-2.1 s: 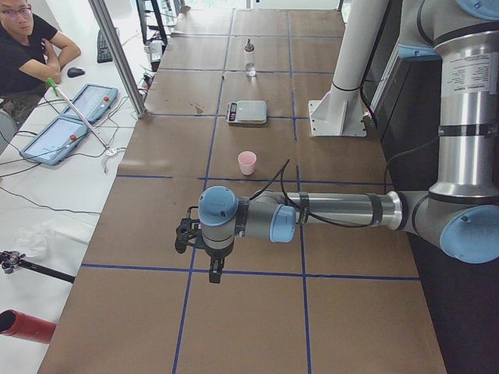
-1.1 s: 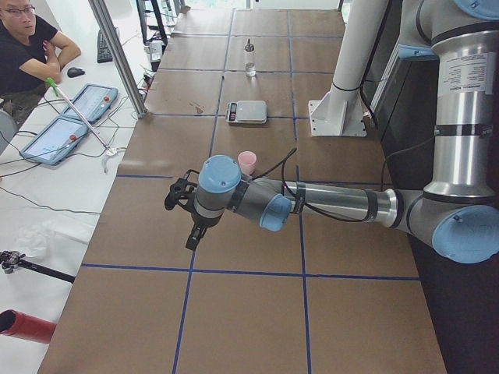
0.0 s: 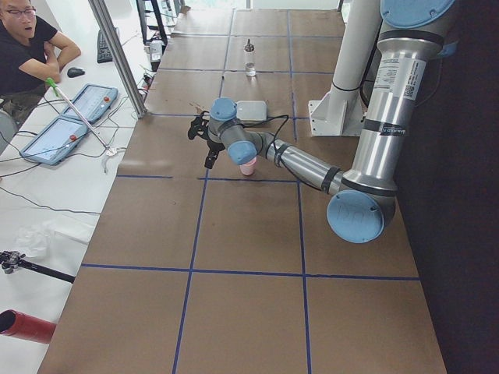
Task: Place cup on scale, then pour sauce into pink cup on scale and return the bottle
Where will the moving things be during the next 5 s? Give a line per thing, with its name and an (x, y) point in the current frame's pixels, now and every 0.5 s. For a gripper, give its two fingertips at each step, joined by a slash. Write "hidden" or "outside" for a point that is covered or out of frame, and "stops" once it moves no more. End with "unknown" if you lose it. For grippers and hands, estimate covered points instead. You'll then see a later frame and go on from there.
pink cup: (247, 163) hidden hidden (247, 163) (247, 163) (247, 163) (245, 153) (242, 138) (240, 124) (242, 110) (247, 96)
robot's left gripper: (210, 167)/(219, 149) (222, 186)/(228, 168) (238, 184)/(241, 165) (246, 178)/(247, 160) (248, 174)/(249, 157) (247, 174)/(248, 159) (248, 170)/(248, 165) (248, 163)/(248, 163) (246, 139)/(246, 138) (244, 105)/(243, 105) (251, 99)/(251, 98)

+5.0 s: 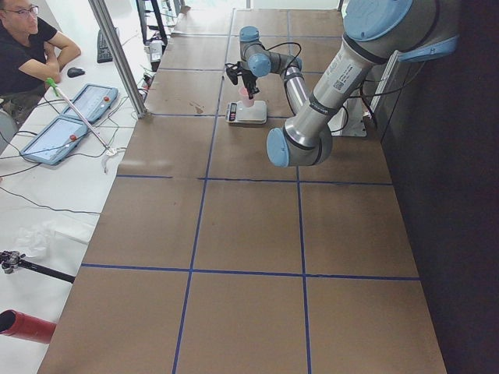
robot's left gripper: (251, 99)/(251, 98) (251, 102)/(251, 102) (252, 107)/(251, 105) (255, 103)/(250, 91) (246, 97)/(241, 82) (230, 102)/(228, 86) (216, 118)/(217, 101) (203, 155)/(214, 140) (184, 191)/(203, 177) (180, 201)/(200, 187) (179, 199)/(199, 186)
robot's right gripper: (250, 2)/outside (250, 2)/outside (250, 2)/outside (251, 2)/outside outside (264, 4)/outside (266, 23)/(269, 19) (267, 41)/(269, 34) (263, 52)/(264, 45) (255, 61)/(256, 53) (251, 65)/(253, 56)

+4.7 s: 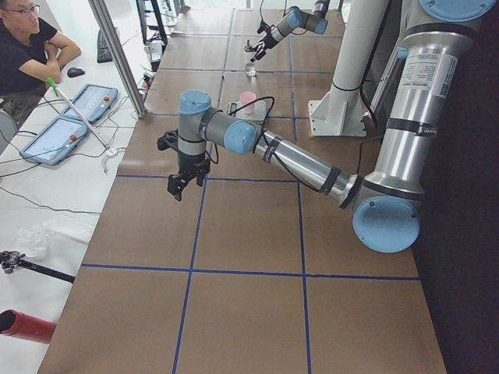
clear sauce bottle with spout: (249, 60) (249, 60) (249, 60) (249, 59) (247, 57) (245, 55) (241, 52) (239, 50) (240, 52) (242, 55) (243, 60)
robot's left gripper: (179, 200)/(199, 186) (178, 199)/(198, 186) (177, 199)/(197, 186) (177, 199)/(197, 185) (176, 197)/(196, 184) (176, 197)/(196, 184) (176, 208)/(197, 195) (179, 248)/(201, 230) (178, 256)/(200, 237) (176, 266)/(198, 247) (176, 265)/(194, 242)
robot's right gripper: (253, 63)/(254, 54) (250, 67)/(252, 58) (250, 68)/(251, 59) (249, 71)/(250, 61) (248, 71)/(249, 62) (245, 66)/(245, 59) (240, 60)/(239, 51) (237, 59)/(235, 49) (237, 60)/(234, 48) (241, 67)/(238, 55) (244, 70)/(240, 58)

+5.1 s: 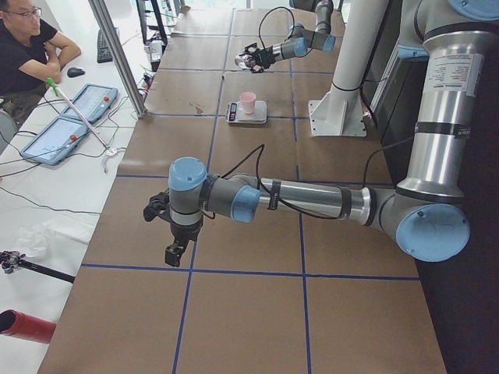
clear sauce bottle with spout: (244, 62) (243, 61) (242, 61) (241, 61) (240, 60) (240, 60) (239, 59) (239, 58) (239, 56) (237, 52) (235, 48)
robot's right gripper: (244, 71)/(240, 59) (241, 71)/(238, 59) (239, 66)/(235, 56) (237, 64)/(234, 55) (236, 62)/(233, 54) (236, 61)/(233, 53) (235, 63)/(232, 54) (237, 67)/(234, 56) (239, 67)/(235, 55) (243, 64)/(239, 52) (242, 60)/(240, 49)

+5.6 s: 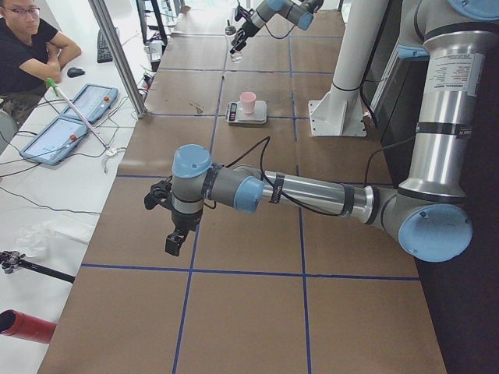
clear sauce bottle with spout: (233, 44) (236, 47) (239, 50) (242, 53) (244, 55) (246, 57) stops
robot's right gripper: (233, 54)/(233, 47) (234, 57)/(236, 51) (233, 58)/(235, 52) (239, 62)/(241, 56) (243, 64)/(245, 58) (245, 66)/(246, 59) (245, 67)/(247, 61) (246, 67)/(247, 61) (246, 68)/(248, 61) (247, 67)/(249, 59) (249, 66)/(251, 58)

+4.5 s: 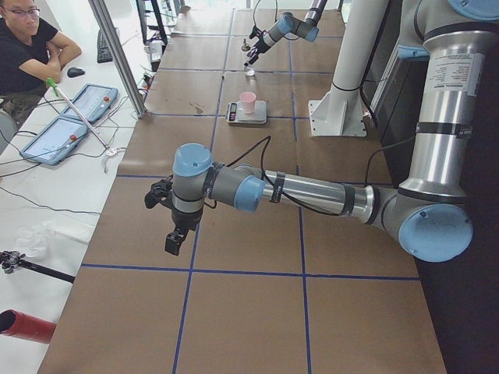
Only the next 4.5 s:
robot's right gripper: (247, 67)/(249, 59) (249, 66)/(251, 58) (255, 67)/(257, 58) (270, 65)/(271, 56) (290, 60)/(291, 53) (286, 42)/(289, 38) (261, 18)/(266, 18) (232, 0)/(240, 0) (238, 4)/outside (251, 9)/(251, 3)

